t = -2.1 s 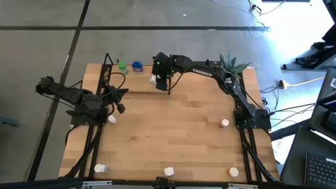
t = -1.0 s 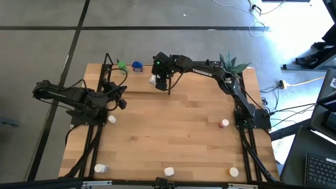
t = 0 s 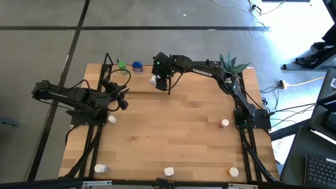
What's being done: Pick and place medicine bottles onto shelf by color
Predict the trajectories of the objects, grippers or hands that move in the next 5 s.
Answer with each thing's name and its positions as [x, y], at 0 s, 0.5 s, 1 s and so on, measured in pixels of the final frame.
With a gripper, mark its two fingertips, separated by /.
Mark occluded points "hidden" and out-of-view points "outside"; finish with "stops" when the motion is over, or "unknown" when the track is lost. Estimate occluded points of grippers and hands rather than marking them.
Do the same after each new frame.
white medicine bottle: [154, 80] [154, 80] [154, 80] [154, 80] [156, 78] [160, 79] [162, 81] [161, 82] stops
robot's right gripper: [157, 82]/[158, 77] [157, 82]/[158, 77] [157, 82]/[158, 77] [157, 83]/[159, 78] [158, 81]/[160, 75] [163, 82]/[164, 77] [164, 83]/[165, 78] [163, 84]/[163, 79] stops

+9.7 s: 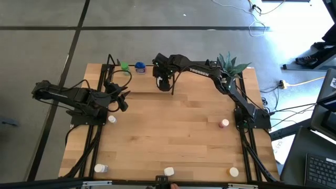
robot's right gripper: [160, 84]/[160, 78] [160, 84]/[160, 77] [159, 83]/[159, 74] [160, 83]/[161, 74] [162, 94]/[160, 85] [158, 96]/[156, 87] [158, 94]/[157, 86] [158, 93]/[157, 84] [158, 91]/[157, 82] [156, 90]/[156, 81] [158, 89]/[157, 79]

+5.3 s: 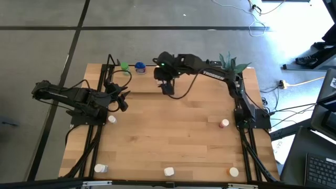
robot's left gripper: [129, 87]/[131, 90] [129, 87]/[131, 90] [129, 89]/[132, 92] [131, 93]/[133, 97] [131, 93]/[133, 97] [131, 93]/[133, 96] [130, 90]/[132, 93] [130, 89]/[132, 93] [130, 89]/[132, 93] [130, 90]/[132, 93] [133, 103]/[133, 107]
robot's right gripper: [159, 87]/[158, 77] [167, 92]/[166, 81] [181, 106]/[183, 95] [184, 102]/[187, 91] [201, 101]/[207, 92] [213, 110]/[221, 104] [221, 121]/[229, 115] [221, 125]/[229, 120] stops

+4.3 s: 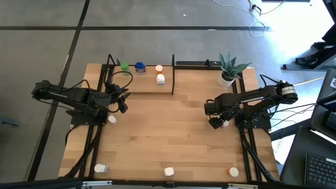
pink bottle with white cap: [224, 124] [221, 122] [218, 121] [215, 119] hidden hidden hidden hidden hidden hidden [171, 109]
robot's left gripper: [130, 89]/[132, 93] [132, 97]/[133, 101] [133, 105]/[133, 109] [133, 103]/[133, 107] [133, 102]/[133, 106] [133, 102]/[133, 107] [133, 102]/[133, 107] [133, 102]/[133, 107] [133, 102]/[133, 106] [133, 100]/[134, 104] [139, 94]/[140, 98]
robot's right gripper: [221, 125]/[229, 120] [220, 125]/[227, 121] [220, 125]/[225, 121] [207, 121]/[212, 118] [183, 112]/[185, 107] [172, 111]/[173, 106] [172, 112]/[173, 106] [170, 112]/[171, 105] [169, 110]/[170, 103] [170, 104]/[171, 97] [175, 99]/[176, 90]

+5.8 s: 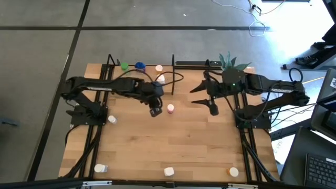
pink bottle with white cap: [171, 109] [171, 109] [171, 109] [171, 109] [171, 109] [171, 109] [171, 109] hidden [155, 108] [147, 109] [139, 110]
robot's left gripper: [159, 100]/[160, 104] [161, 107]/[163, 110] [163, 109]/[164, 113] [165, 108]/[166, 112] [166, 105]/[166, 111] [171, 101]/[172, 109] [172, 99]/[173, 107] [171, 102]/[172, 110] [169, 104]/[170, 111] [152, 100]/[153, 108] [140, 100]/[147, 103]
robot's right gripper: [191, 102]/[190, 93] [193, 108]/[190, 99] [197, 98]/[198, 90] stops

